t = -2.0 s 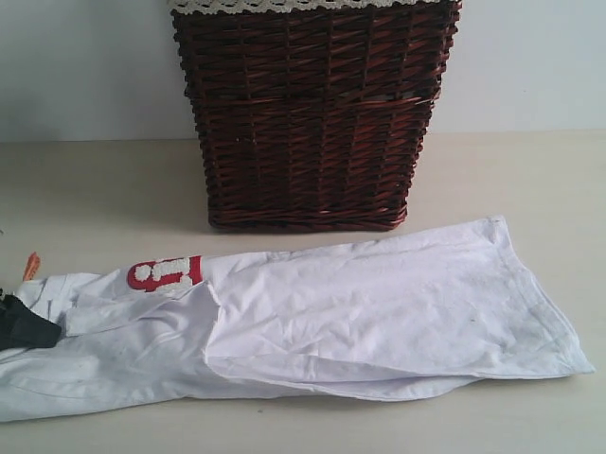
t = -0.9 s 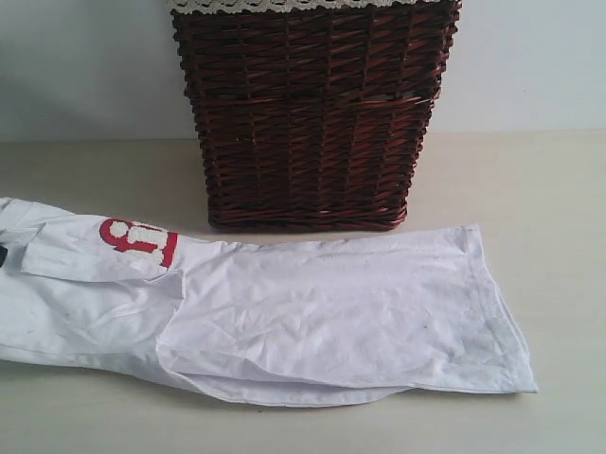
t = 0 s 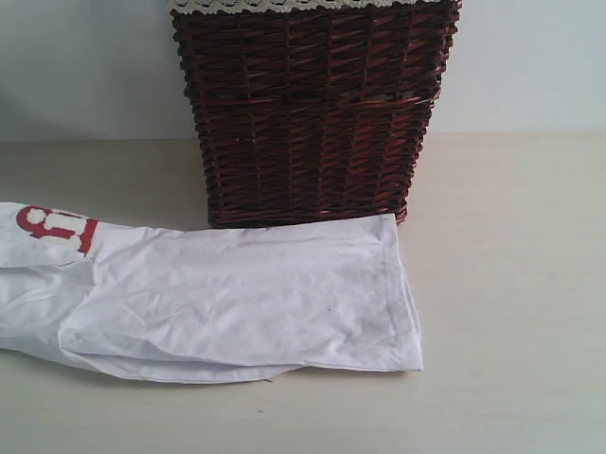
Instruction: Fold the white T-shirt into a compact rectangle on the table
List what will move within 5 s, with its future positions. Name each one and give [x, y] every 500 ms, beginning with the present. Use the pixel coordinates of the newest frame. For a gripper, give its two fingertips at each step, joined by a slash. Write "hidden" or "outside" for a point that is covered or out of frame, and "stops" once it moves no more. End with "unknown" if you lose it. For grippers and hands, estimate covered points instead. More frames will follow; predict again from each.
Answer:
white T-shirt with red lettering: [189, 297] [156, 297] [160, 286] [173, 286] [180, 283] [180, 277] [189, 283] [223, 295] [276, 313] [296, 327] [300, 332]
robot's left gripper: outside outside [32, 170]/[38, 172] [143, 199]/[150, 204] [114, 196]/[122, 200] [105, 149]/[114, 151] [142, 179]/[150, 181] [240, 208]/[247, 211] [327, 286]/[335, 292] [335, 313]/[342, 320] [371, 327]/[410, 369]

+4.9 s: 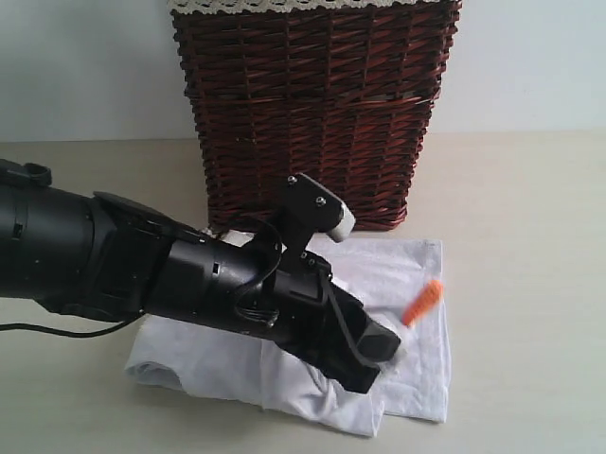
robot's left gripper: [358, 315]/[395, 353] [313, 243]/[336, 260] [92, 125]/[92, 125] outside outside outside outside outside outside stops
robot's right gripper: outside outside outside outside outside outside outside outside outside outside [547, 330]/[564, 332]

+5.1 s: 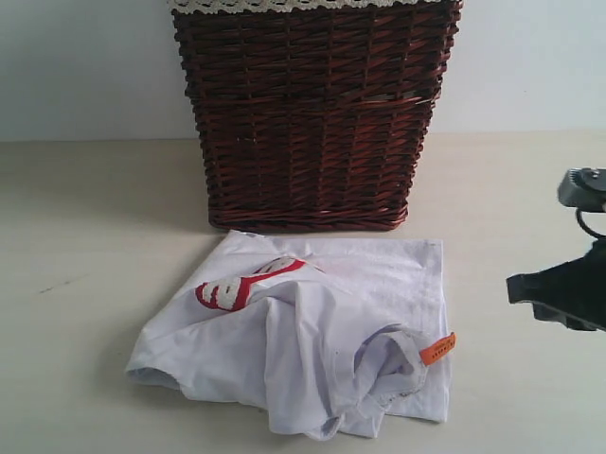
white T-shirt with red lettering: [303, 333] [303, 333] [303, 333] [305, 335] [315, 326] [344, 313] [349, 311] [350, 311] [350, 310] [354, 307] [360, 302]
robot's right gripper: [534, 313]/[550, 314] [400, 283]/[404, 279] [373, 292]/[390, 273] [361, 346]/[364, 343] [381, 280]/[382, 279] [421, 280]/[430, 268] [399, 234]/[416, 209] [393, 379]/[390, 326] [397, 373]/[404, 340] [432, 297]/[431, 291] [458, 277]/[454, 263]

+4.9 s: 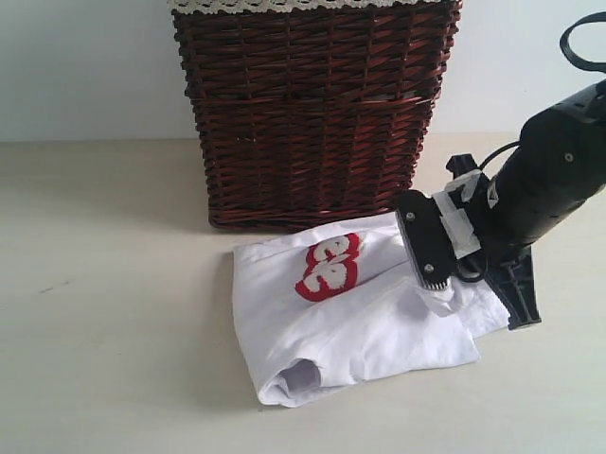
white T-shirt with red lettering: [360, 303] [362, 302] [371, 308] [380, 321] [383, 327] [383, 327] [384, 313] [383, 322] [379, 348] [375, 373] [376, 373]
robot's right gripper: [454, 271]/[451, 264] [445, 243]/[441, 193] [379, 238]/[382, 231] [433, 405]/[433, 404] [405, 239]/[408, 224] [409, 320]/[412, 295] [408, 242]/[408, 240] [402, 268]/[416, 233] [407, 289]/[412, 275] [388, 425]/[388, 424] [422, 324]/[421, 277]

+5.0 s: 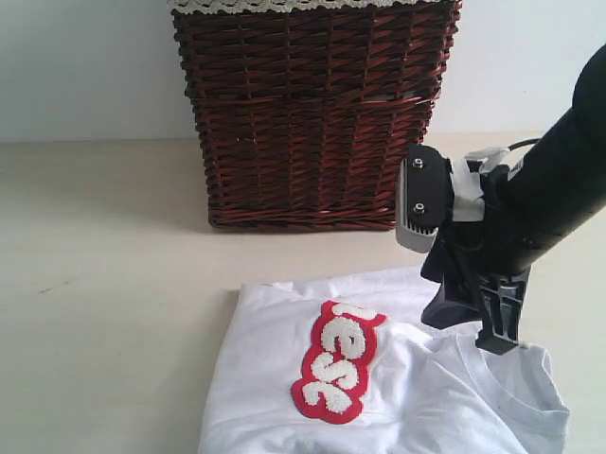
white T-shirt with red lettering: [376, 373] [376, 373] [373, 352] [374, 348] [374, 351] [372, 361] [372, 361] [374, 357] [386, 336] [390, 327] [381, 332]
robot's right gripper: [422, 324]/[421, 277] [465, 388]/[460, 354] [442, 294]/[443, 290] [430, 241]/[446, 212] [424, 300]/[424, 299] [420, 305]/[429, 277] [388, 321]/[393, 297] [396, 317]/[396, 315] [409, 266]/[410, 262] [409, 230]/[431, 200] [429, 299]/[429, 299]

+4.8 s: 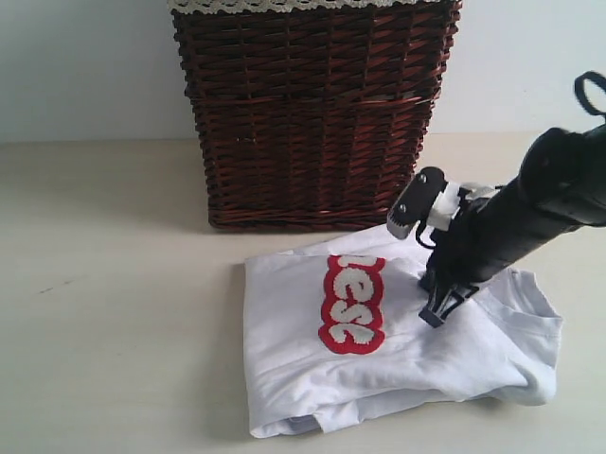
white T-shirt with red lettering: [390, 327] [368, 338] [356, 344] stops
robot's right gripper: [424, 290]/[424, 289] [413, 309]/[414, 309] [401, 168]/[402, 168] outside outside outside outside outside outside outside outside

